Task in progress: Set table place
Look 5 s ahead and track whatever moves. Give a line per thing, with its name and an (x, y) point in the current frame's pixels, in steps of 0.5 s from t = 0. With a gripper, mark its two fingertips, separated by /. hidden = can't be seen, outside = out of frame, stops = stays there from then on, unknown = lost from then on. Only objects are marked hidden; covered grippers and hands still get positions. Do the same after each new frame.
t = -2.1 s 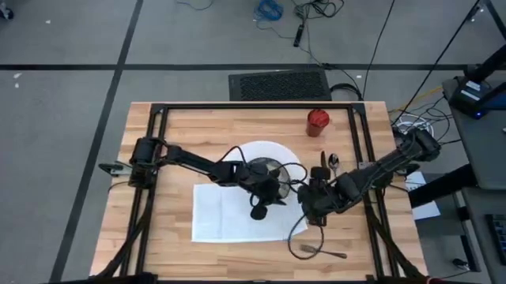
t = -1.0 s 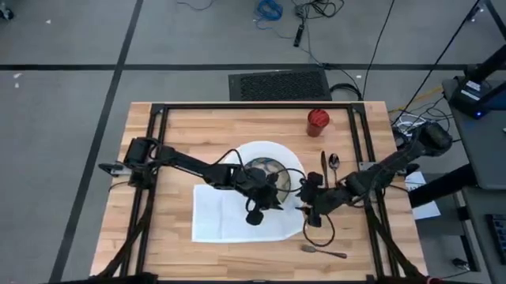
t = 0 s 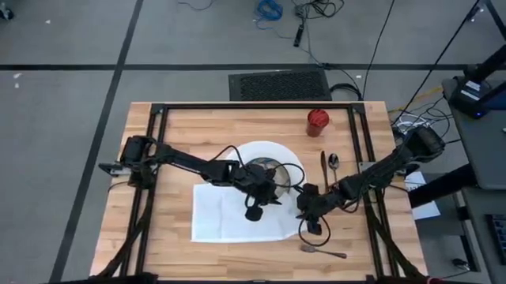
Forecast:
white cloth napkin: (248, 212) (244, 212) (239, 212) (233, 211) (226, 211) stops
left gripper: (281, 205)/(281, 203) (274, 198)/(274, 196) (267, 192)/(267, 189) (259, 185)/(259, 183) (243, 182)/(243, 180) (227, 181)/(227, 179) (220, 181)/(220, 179) (220, 183)/(220, 180) (237, 185)/(237, 183) (244, 182)/(244, 180) (228, 185)/(228, 183)
right gripper: (296, 218)/(296, 215) (286, 217)/(287, 215) (277, 217)/(277, 215) (264, 215)/(264, 213) (243, 213)/(243, 211) (228, 210)/(228, 207) (222, 211)/(222, 209) (223, 215)/(223, 206) (244, 219)/(244, 191) (248, 214)/(251, 189) (228, 219)/(231, 192)

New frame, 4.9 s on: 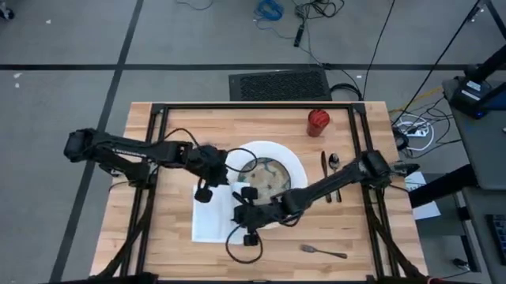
left gripper: (229, 185)/(229, 183) (221, 185)/(221, 183) (219, 185)/(219, 182) (208, 177)/(212, 170) (213, 196)/(216, 187) (219, 214)/(219, 203) (225, 232)/(224, 220) (234, 246)/(233, 234) (229, 246)/(229, 234) (221, 238)/(221, 226) (225, 230)/(221, 219)
right gripper: (230, 220)/(232, 192) (221, 215)/(226, 188) (218, 215)/(225, 186) (216, 215)/(216, 204) (233, 223)/(234, 210) (251, 230)/(253, 217) (267, 237)/(270, 223) (275, 242)/(280, 230) (278, 241)/(283, 228) (272, 233)/(275, 220) (258, 221)/(263, 211)

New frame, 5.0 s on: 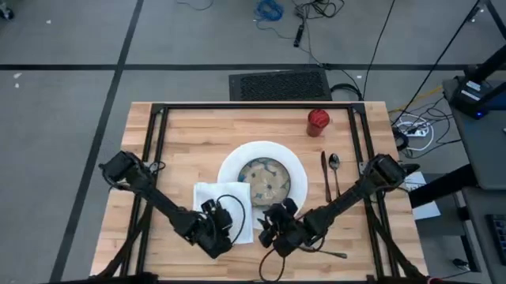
white cloth napkin: (223, 212) (223, 212) (223, 212) (223, 212) (222, 212) (220, 211) (218, 209) (223, 217) (234, 230) (237, 232) (235, 237)
left gripper: (225, 230)/(221, 219) (223, 226)/(219, 215) (221, 221)/(218, 210) (220, 220)/(217, 209) (219, 222)/(216, 213) (214, 223)/(210, 214) (210, 225)/(205, 214) (213, 222)/(208, 213) (221, 219)/(216, 211) (224, 230)/(219, 220) (216, 239)/(215, 225)
right gripper: (258, 221)/(263, 211) (256, 222)/(260, 212) (254, 223)/(258, 212) (250, 225)/(253, 215) (245, 229)/(246, 219) (244, 225)/(245, 219) (243, 222)/(245, 218) (244, 227)/(245, 224) (252, 237)/(253, 234) (257, 237)/(257, 234) (253, 233)/(254, 230)

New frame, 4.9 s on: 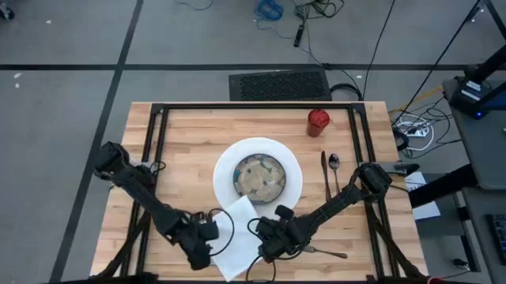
white cloth napkin: (236, 238) (234, 235) (232, 237) (233, 236) (234, 236) (234, 236) (234, 237) (234, 239) (234, 239) (228, 232) (222, 224)
left gripper: (214, 246)/(214, 232) (225, 219)/(221, 210) (240, 207)/(236, 204) (233, 214)/(231, 212) (226, 216)/(226, 214) (222, 214)/(222, 211) (221, 216)/(221, 214) (218, 224)/(219, 221) (215, 225)/(215, 223) (208, 222)/(208, 220) (201, 220)/(201, 217)
right gripper: (255, 236)/(256, 233) (248, 232)/(249, 229) (250, 244)/(251, 241) (250, 244)/(251, 241) (250, 245)/(251, 241) (249, 244)/(250, 237) (249, 242)/(251, 228) (256, 245)/(258, 231) (257, 247)/(259, 239) (254, 237)/(255, 231) (251, 227)/(251, 223)

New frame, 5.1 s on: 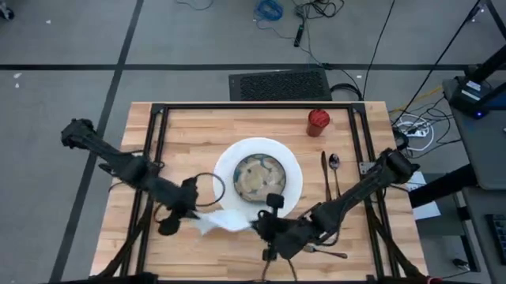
white cloth napkin: (221, 222) (216, 256) (222, 234) (227, 234) (230, 234) (230, 234) (230, 240) (230, 242) (229, 247) stops
left gripper: (200, 219)/(200, 217) (189, 240)/(189, 237) (195, 234)/(195, 231) (198, 232)/(198, 230) (204, 219)/(204, 216) (203, 222)/(202, 219) (202, 239)/(201, 236) (202, 248)/(202, 246) (202, 256)/(202, 253) (202, 256)/(202, 252) (208, 255)/(207, 248)
right gripper: (251, 225)/(251, 222) (249, 239)/(249, 236) (250, 229)/(250, 226) (252, 232)/(252, 229) (250, 225)/(251, 222) (250, 225)/(250, 222) (250, 237)/(251, 234) (249, 243)/(250, 239) stops

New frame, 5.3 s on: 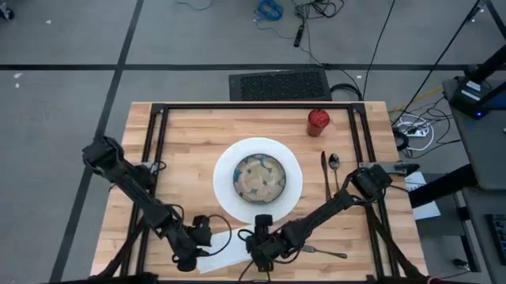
white cloth napkin: (228, 249) (218, 236) (206, 216) (206, 219) (202, 223) (190, 227) (183, 228) (183, 226) (190, 204) (193, 196) (193, 196)
left gripper: (211, 255)/(210, 245) (200, 233)/(198, 231) (203, 207)/(201, 202) (219, 223)/(216, 216) (214, 233)/(211, 229) (192, 221)/(189, 219) (181, 210)/(178, 208) (188, 200)/(186, 198) (200, 180)/(198, 178) (208, 177)/(207, 170) (209, 205)/(207, 197)
right gripper: (245, 245)/(246, 237) (245, 245)/(246, 234) (247, 244)/(248, 233) (251, 247)/(251, 236) (255, 250)/(256, 239) (254, 248)/(255, 237) (254, 247)/(255, 236) (254, 247)/(255, 236) (254, 247)/(255, 236) (255, 249)/(256, 238) (257, 251)/(258, 240)

